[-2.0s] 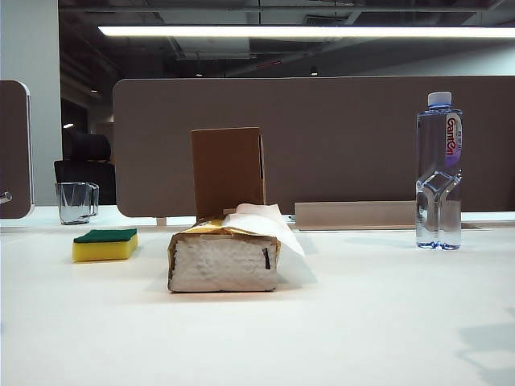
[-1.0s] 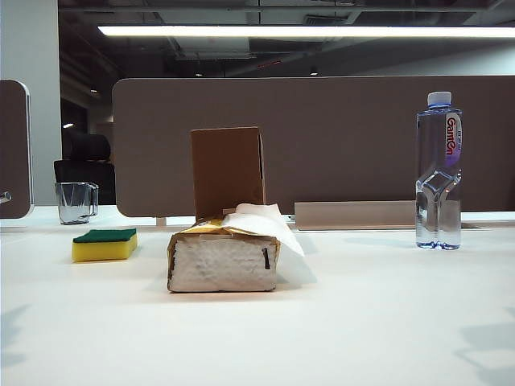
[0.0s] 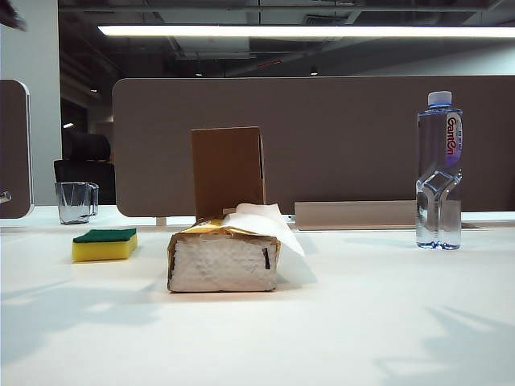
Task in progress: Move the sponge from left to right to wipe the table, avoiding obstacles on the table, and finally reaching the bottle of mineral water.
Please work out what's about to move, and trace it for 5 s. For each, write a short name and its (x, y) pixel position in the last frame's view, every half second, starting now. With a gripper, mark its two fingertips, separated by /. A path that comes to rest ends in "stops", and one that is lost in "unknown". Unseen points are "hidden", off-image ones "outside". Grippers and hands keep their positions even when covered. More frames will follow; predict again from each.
robot's left gripper: outside/(31, 28) (27, 97)/(84, 71) (36, 154)/(92, 130) (70, 188)/(120, 165) (77, 219)/(126, 198) (73, 241)/(124, 220) (76, 247)/(126, 226) (80, 248)/(129, 228) (84, 250)/(124, 234) (109, 250)/(131, 241) (114, 249)/(118, 249)
robot's right gripper: outside outside outside outside/(497, 11) outside/(459, 30) outside/(445, 39) stops

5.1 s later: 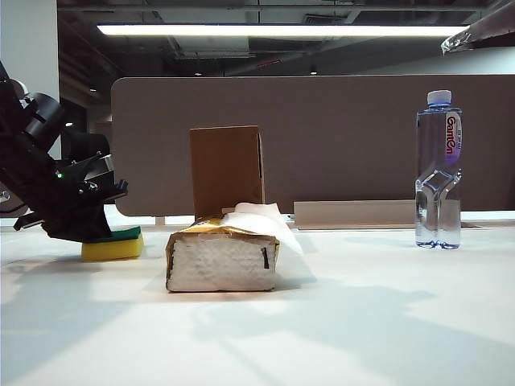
yellow and green sponge: (113, 244) (108, 246) (100, 249) (92, 252) (77, 258) (60, 268) (46, 282) (32, 302) (50, 314) (117, 317) (178, 319)
robot's left gripper: (114, 250)/(117, 249) (109, 256)/(112, 255) (103, 258)/(106, 257) (97, 261)/(100, 260) (85, 264)/(88, 263) (67, 278)/(70, 277) (52, 292)/(56, 290) (18, 316)/(22, 314) (52, 319)/(56, 316) (119, 325)/(123, 322) (190, 317)/(194, 314)

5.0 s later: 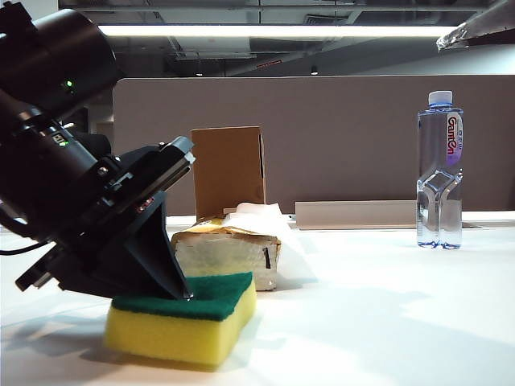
yellow and green sponge: (180, 319) (203, 315) (214, 317) stops
robot's left gripper: (190, 317)/(195, 314) (206, 314)/(217, 307) (195, 321)/(231, 295) (180, 308)/(230, 272) (131, 241)/(184, 202) (99, 143)/(148, 134) (14, 84)/(63, 68) (19, 84)/(66, 63) (26, 83)/(71, 59) (33, 82)/(76, 54) (33, 82)/(76, 54)
robot's right gripper: outside/(442, 38) outside/(442, 38) outside/(442, 38) outside/(442, 38) outside/(442, 38) outside/(442, 38) outside/(434, 75) (327, 44)/(377, 134) (266, 149)/(330, 221) (229, 229)/(298, 291) (218, 245)/(288, 300)

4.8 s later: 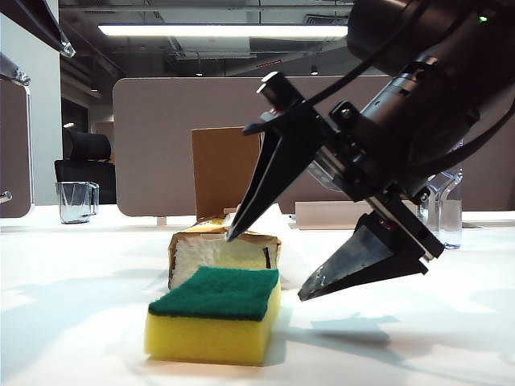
yellow and green sponge: (213, 316) (211, 317) (214, 319) (213, 320) (215, 318) (221, 313) (232, 311) (274, 306) (343, 301) (428, 296) (508, 288)
robot's left gripper: (34, 82)/(76, 54) (34, 82)/(76, 54) (34, 81)/(76, 53) (34, 81)/(76, 53) (35, 78)/(77, 50) (36, 76)/(78, 48) (35, 73)/(77, 45) (39, 58)/(79, 27) (39, 56)/(79, 25) (39, 55)/(78, 24) (39, 52)/(78, 20)
robot's right gripper: (223, 235)/(291, 294) (207, 266)/(278, 321) (195, 275)/(261, 323) (185, 289)/(251, 333) (210, 317)/(254, 340) (239, 342)/(242, 344) (250, 342)/(253, 343) (290, 340)/(292, 341) (366, 338)/(369, 340) (446, 334)/(448, 336) outside

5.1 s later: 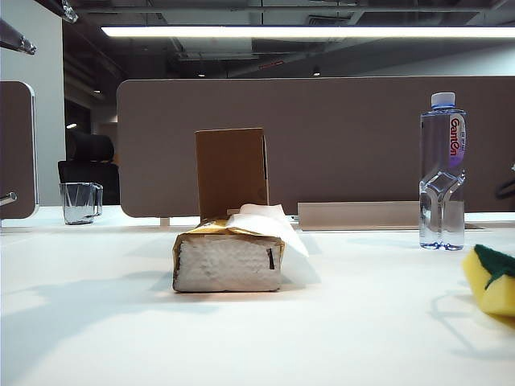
yellow and green sponge: (513, 287) (513, 279) (513, 271) (513, 261) (503, 252) (492, 250) (487, 250) (482, 250) (480, 249) (479, 246) (491, 251)
robot's left gripper: (40, 49)/(79, 18) (42, 45)/(80, 13) (42, 44)/(80, 13) (42, 44)/(80, 12) (43, 42)/(81, 11) (43, 42)/(81, 11) (43, 41)/(81, 10) (46, 40)/(83, 7) (46, 40)/(83, 7) (46, 40)/(83, 6) (44, 34)/outside
robot's right gripper: outside outside outside outside outside (497, 275)/(499, 275) (488, 273)/(499, 275) (481, 263)/outside (481, 260)/outside (479, 232)/outside (476, 232)/outside

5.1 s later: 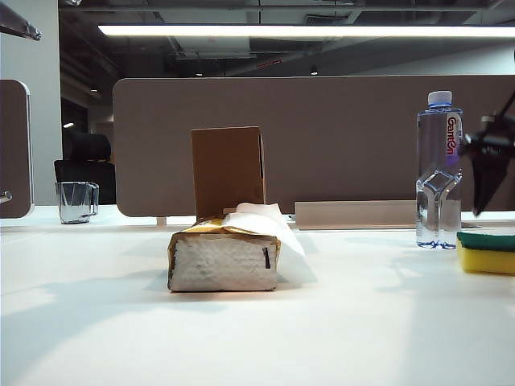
robot's left gripper: (44, 34)/outside (45, 17)/outside outside outside outside outside outside outside outside outside outside
robot's right gripper: (476, 221)/outside (491, 118)/outside outside outside outside outside outside outside outside outside outside

